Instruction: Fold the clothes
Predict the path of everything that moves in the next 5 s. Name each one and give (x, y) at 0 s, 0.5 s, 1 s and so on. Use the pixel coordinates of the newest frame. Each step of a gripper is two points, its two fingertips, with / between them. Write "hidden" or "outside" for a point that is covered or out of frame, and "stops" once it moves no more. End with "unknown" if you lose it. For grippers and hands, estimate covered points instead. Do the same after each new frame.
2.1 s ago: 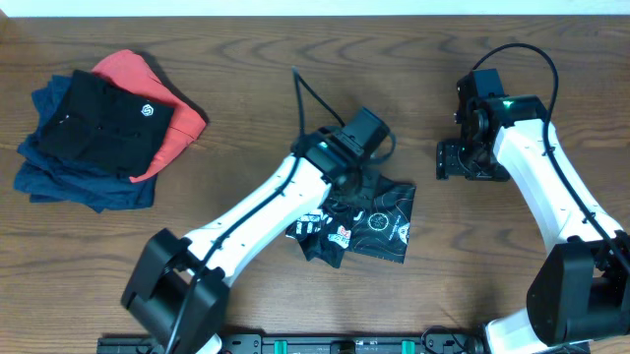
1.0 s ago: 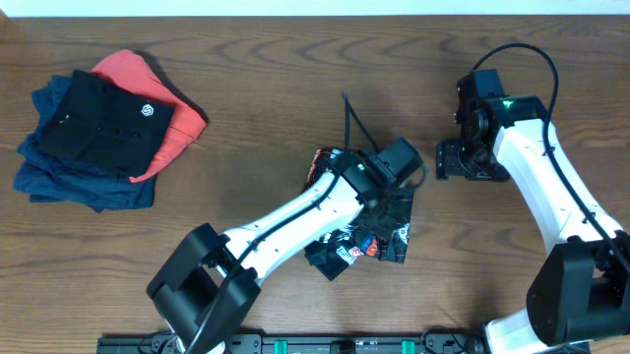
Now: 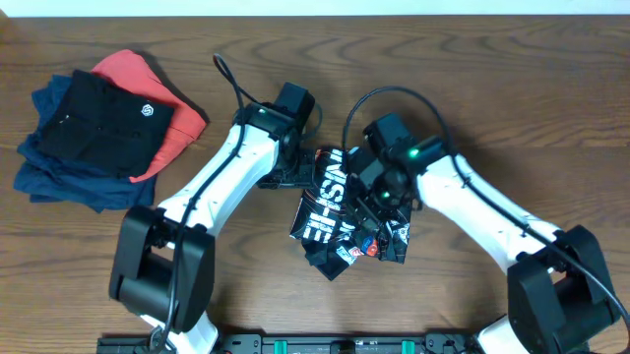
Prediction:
robot's left gripper: (281, 181)/(307, 182) (285, 188)/(312, 188) (285, 186)/(313, 187) (286, 184)/(315, 184) (281, 189)/(309, 189) (262, 185)/(289, 181) (247, 184)/(273, 174) (266, 199)/(291, 196) (291, 225)/(317, 231) (308, 256)/(330, 271) (304, 238)/(330, 252)
robot's right gripper: (353, 220)/(378, 197) (380, 201)/(380, 201) (428, 187)/(446, 186) (385, 235)/(402, 225) (353, 244)/(370, 223) (352, 247)/(370, 224) (356, 237)/(358, 235) (366, 195)/(367, 195) (369, 190)/(374, 187) (369, 192)/(374, 188) (357, 192)/(387, 175)

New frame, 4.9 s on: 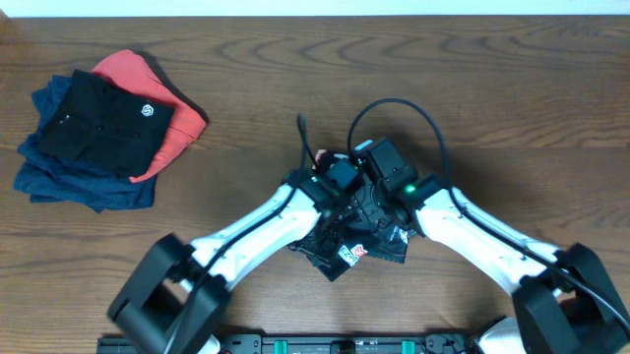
robot's left gripper: (303, 243)/(329, 257) (319, 232)/(345, 242) (312, 247)/(341, 251) (317, 257)/(336, 255) (327, 258)/(328, 258) (311, 261)/(341, 258) (330, 264)/(331, 264) (367, 224)/(368, 224) (349, 218)/(358, 219) (337, 222)/(351, 224) (340, 223)/(353, 225)
robot's right gripper: (358, 199)/(385, 183) (392, 166)/(424, 156) (411, 168)/(443, 163) (414, 163)/(448, 158) stops

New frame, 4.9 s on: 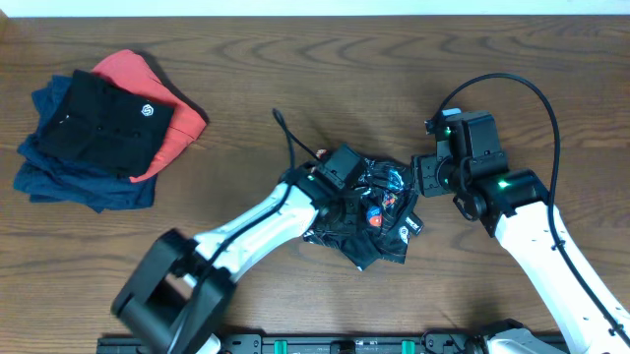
robot's left gripper: (339, 222)/(352, 224) (336, 221)/(351, 224) (349, 244)/(369, 247) (352, 263)/(376, 268) (357, 264)/(380, 272) (366, 264)/(368, 265) (353, 259)/(382, 267) (363, 262)/(372, 265) (359, 248)/(364, 250) (358, 248)/(382, 258) (358, 253)/(379, 261)

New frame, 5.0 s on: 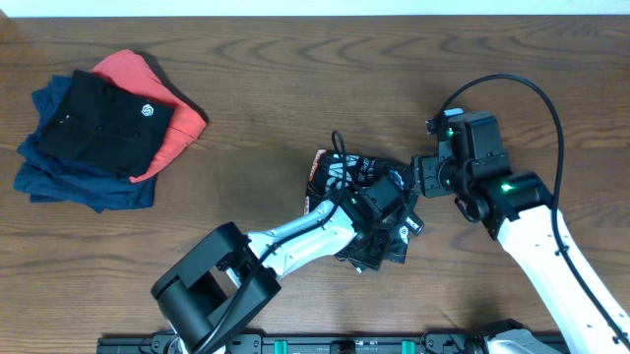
robot's left gripper: (358, 253)/(379, 261) (360, 245)/(360, 246) (356, 202)/(356, 202) (352, 211)/(354, 211) (346, 213)/(364, 217) (325, 193)/(350, 199) (306, 184)/(332, 188) (304, 187)/(330, 190) (303, 188)/(329, 191) (300, 192)/(326, 195) (303, 204)/(329, 207)
robot's right gripper: (415, 165)/(450, 159) (415, 164)/(450, 158) (415, 164)/(450, 158) (413, 179)/(448, 172) (399, 202)/(427, 197) (398, 205)/(426, 203) (379, 232)/(404, 232) (377, 232)/(378, 232) (377, 198)/(377, 198) (357, 188)/(357, 188) (351, 186)/(351, 186)

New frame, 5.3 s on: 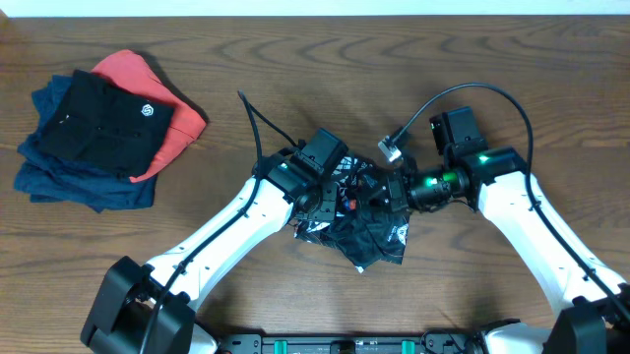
black printed T-shirt: (355, 207) (358, 207) (360, 208) (358, 209) (356, 209) (366, 197) (378, 182) (372, 183) (362, 189) (360, 193) (361, 195)
robot's left gripper: (304, 204)/(330, 208) (303, 204)/(329, 207) (297, 205)/(330, 208) (305, 199)/(336, 203) (293, 220)/(324, 224) (294, 222)/(324, 226) (296, 194)/(330, 200) (293, 120)/(329, 126) (296, 172)/(320, 177) (294, 219)/(320, 222) (285, 150)/(331, 152)
robot's right gripper: (358, 205)/(358, 205) (407, 231)/(408, 231) (418, 235)/(428, 234) (403, 213)/(414, 212) (396, 227)/(396, 227) (410, 201)/(410, 201) (421, 164)/(435, 163) (425, 158)/(435, 158) (412, 197)/(419, 197) (412, 164)/(415, 163) (419, 154)/(441, 152)

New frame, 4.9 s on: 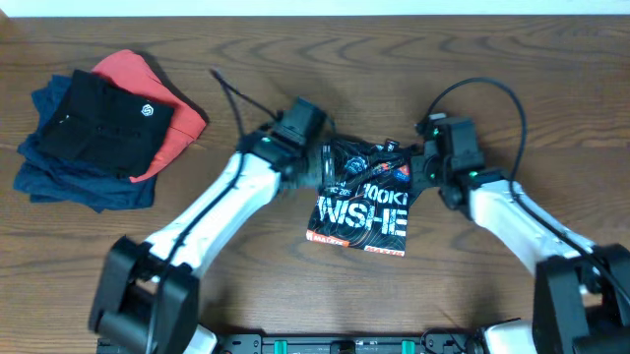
black printed T-shirt: (362, 196) (358, 190) (354, 185) (350, 180) (227, 114) (169, 99) (128, 96) (112, 96) (111, 97) (109, 98) (106, 98)
robot's left gripper: (281, 172)/(327, 171) (305, 136)/(343, 138) (356, 168)/(374, 171) (335, 147)/(337, 147) (212, 69)/(214, 69) (96, 70)/(98, 69) (41, 90)/(49, 82) (0, 127)/(16, 98) (102, 63)/(119, 55) (84, 77)/(107, 65) (11, 92)/(28, 73)
robot's right gripper: (411, 162)/(428, 159) (438, 156)/(467, 155) (438, 159)/(467, 158) (438, 161)/(467, 160) (440, 162)/(469, 161) (440, 163)/(469, 162) stops

